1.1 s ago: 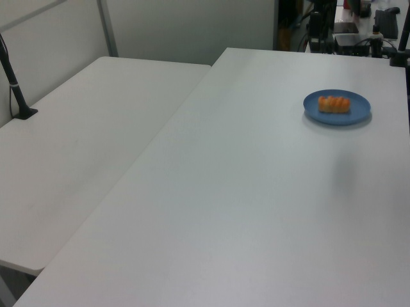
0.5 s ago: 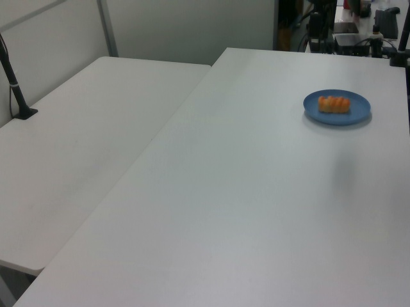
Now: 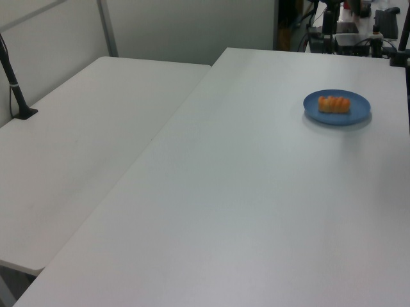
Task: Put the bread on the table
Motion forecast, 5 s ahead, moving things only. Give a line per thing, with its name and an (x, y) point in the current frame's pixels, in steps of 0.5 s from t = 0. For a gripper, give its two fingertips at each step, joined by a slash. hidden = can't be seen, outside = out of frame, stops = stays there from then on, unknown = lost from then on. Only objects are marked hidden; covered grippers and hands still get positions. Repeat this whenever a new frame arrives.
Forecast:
golden bread roll: (334, 105) (334, 105) (334, 105) (334, 105) (334, 103) (334, 84) (326, 68) (306, 99) (305, 149) (320, 206) (331, 247)
gripper: (332, 34)/(327, 46) (341, 55)/(339, 67) (338, 85)/(337, 98) (334, 98)/(333, 109) (333, 103)/(333, 108) (336, 83)/(335, 87) (326, 66)/(326, 70) (301, 97)/(300, 101) (303, 151)/(301, 157) (317, 207)/(316, 214) (336, 251)/(336, 260)

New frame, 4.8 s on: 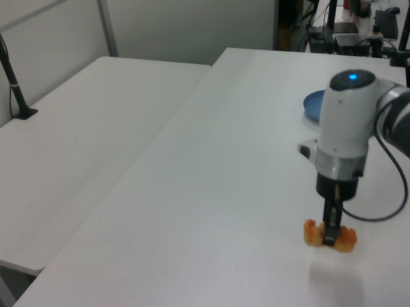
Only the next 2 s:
golden bread roll: (330, 236) (331, 258) (325, 264) stops
gripper: (329, 236)/(328, 244) (330, 257)/(329, 268) (325, 249)/(320, 279) (318, 228)/(311, 258) (288, 152)/(280, 176)

